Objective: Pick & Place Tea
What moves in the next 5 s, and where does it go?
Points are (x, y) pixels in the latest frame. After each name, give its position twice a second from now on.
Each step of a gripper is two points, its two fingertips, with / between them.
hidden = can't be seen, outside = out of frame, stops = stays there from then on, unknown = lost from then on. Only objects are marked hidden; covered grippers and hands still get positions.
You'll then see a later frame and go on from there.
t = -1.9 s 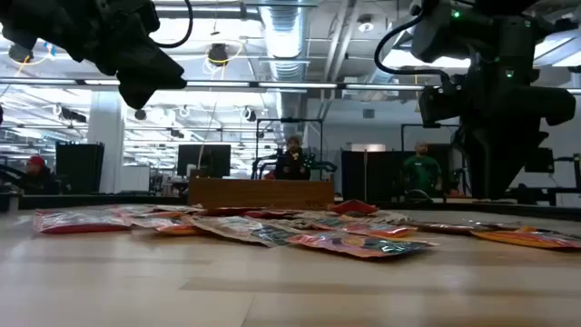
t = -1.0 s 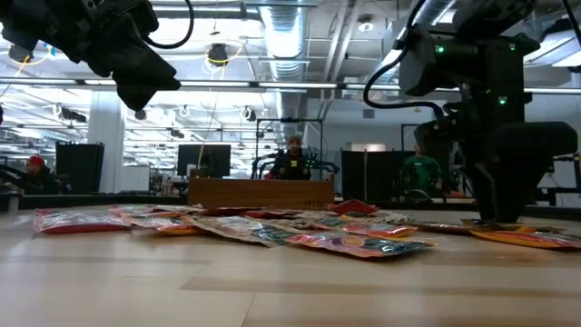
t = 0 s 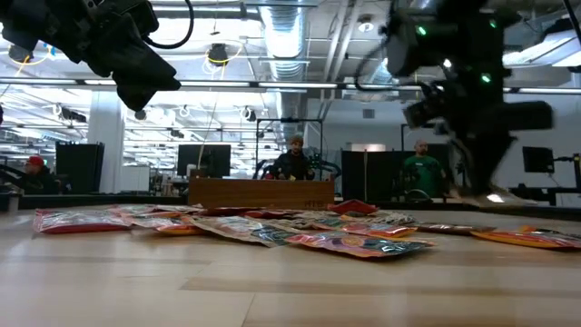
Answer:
beige tea packet: (491, 198) (359, 133) (301, 148) (305, 159) (309, 169) (312, 178) (311, 180) stops
robot's right gripper: (476, 193)/(476, 193) (355, 130)/(355, 130) (300, 141)/(300, 141) (304, 153)/(304, 153) (306, 158)/(306, 158) (307, 159)/(307, 158) (308, 161)/(307, 157) (321, 133)/(319, 123) (382, 86)/(374, 89) (431, 176)/(415, 175) (440, 225)/(415, 218)

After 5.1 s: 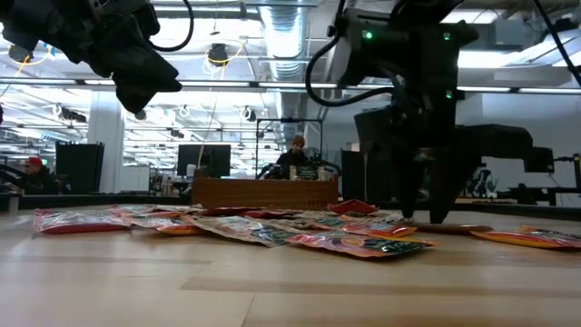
beige tea packet: (450, 229) (453, 229) (454, 228) (448, 227) (438, 226) (438, 193) (300, 150) (310, 160) (308, 162) (309, 169) (311, 177)
robot's left gripper: (182, 85)/(178, 74) (181, 85)/(178, 74) (181, 85)/(178, 74) (182, 88)/(179, 77) (186, 95)/(185, 86) (186, 95)/(185, 85) (186, 95)/(185, 86) (183, 100)/(182, 91) stops
robot's right gripper: (434, 225)/(409, 219) (445, 225)/(419, 220) (447, 219)/(419, 214) (440, 236)/(413, 234) (428, 235)/(419, 235) (420, 186)/(419, 186) (297, 137)/(297, 137) (307, 146)/(307, 146) (307, 151)/(307, 151) (311, 159)/(311, 159) (311, 159)/(311, 158)

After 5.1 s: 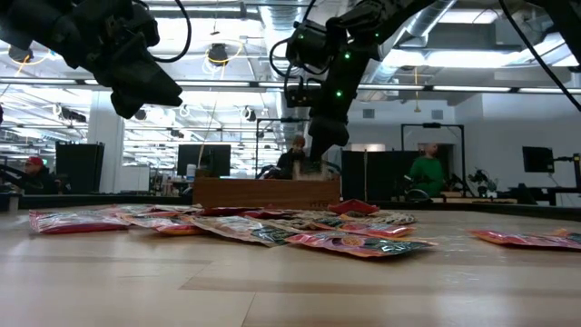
beige tea packet: (182, 210) (182, 210) (182, 210) (182, 210) (182, 210) (182, 210) (184, 208) (186, 207) (209, 183) (246, 107) (271, 45)
robot's left gripper: (182, 101)/(182, 92) (182, 101)/(182, 92) (189, 115)/(189, 108) (206, 148)/(207, 144) (190, 161)/(190, 157) (197, 197)/(197, 196) (196, 219)/(197, 218) (193, 220)/(193, 220) (226, 163)/(226, 163) (258, 91)/(258, 91) (280, 28)/(280, 28)
robot's right gripper: (311, 160)/(311, 158) (311, 148)/(310, 144) (338, 107)/(339, 106) (357, 102)/(358, 101) (358, 105)/(359, 103) (356, 102)/(357, 101) (356, 101)/(357, 99) (356, 101)/(357, 99) (356, 100)/(357, 99) (337, 70)/(338, 71) (327, 12)/(323, 22)

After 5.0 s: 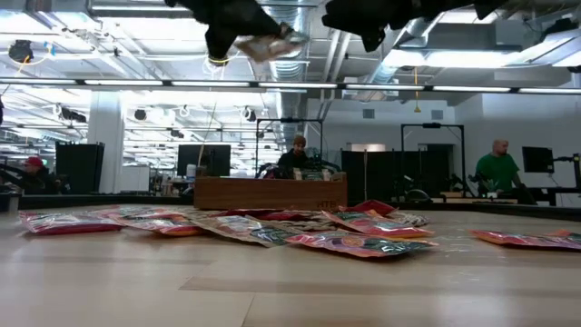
beige tea packet: (271, 45) (282, 20) (285, 16) (287, 16) (293, 25) (324, 124) (317, 157) (316, 174) (316, 179) stops
robot's left gripper: (280, 28)/(280, 28) outside outside outside (283, 0)/outside (228, 32)/(227, 12) (210, 78)/(209, 60) (209, 75)/(207, 57) (208, 76)/(206, 58) (180, 117)/(185, 106) (122, 155)/(133, 154)
robot's right gripper: (327, 12)/(323, 22) (320, 11)/(314, 30) (312, 5)/(309, 16) (312, 2)/(312, 2) (316, 33)/(316, 33) (345, 122)/(345, 122) (325, 143)/(325, 143) (322, 161)/(322, 161) (323, 158)/(321, 158) (329, 105)/(327, 106) (351, 38)/(347, 45)

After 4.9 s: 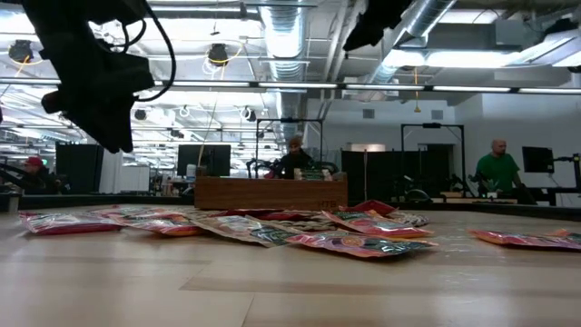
beige tea packet: (133, 210) (133, 210) (133, 210) (132, 209) (130, 207) (133, 211) (133, 211) (130, 210) (129, 210) (134, 209) (179, 159)
robot's left gripper: (118, 153)/(130, 152) (117, 175)/(126, 178) (113, 193)/(121, 196) (102, 213)/(110, 217) (107, 207)/(115, 211) (119, 195)/(126, 198) (121, 191)/(128, 193) (105, 212)/(114, 214) (109, 215)/(117, 216) (130, 207)/(130, 207) (187, 128)/(187, 128)
robot's right gripper: (348, 42)/(344, 49) (356, 49)/(351, 56) (359, 47)/(352, 55) (364, 38)/(355, 47) (364, 38)/(355, 47) (364, 38)/(355, 47) (365, 38)/(356, 47) (365, 38)/(356, 47) (362, 36)/(354, 45) (360, 37)/(353, 45) (345, 27)/(340, 35)

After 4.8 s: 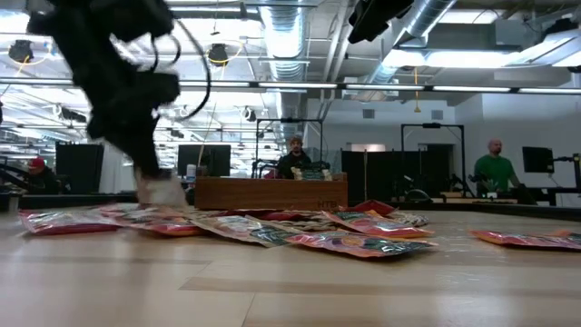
beige tea packet: (161, 189) (207, 115) (246, 52) (254, 38) (255, 45) (260, 34) (282, 50) (303, 85) (313, 142) (314, 173) (319, 171)
robot's left gripper: (161, 171)/(161, 171) (229, 55)/(229, 55) (236, 44)/(236, 44) (242, 38)/(242, 38) (247, 25)/(247, 25) (250, 18)/(250, 18) (241, 32)/(245, 26) (212, 61)/(217, 54) (222, 50)/(226, 34) (230, 58)/(234, 43) (230, 58)/(234, 43)
robot's right gripper: (358, 33)/(350, 41) (305, 35)/(304, 46) (261, 22)/(258, 34) (263, 26)/(260, 38) (266, 28)/(263, 40) (260, 10)/(259, 11) (274, 26)/(274, 26) (318, 69)/(318, 69) (313, 133)/(313, 133) (312, 164)/(312, 164) (320, 173)/(320, 173)

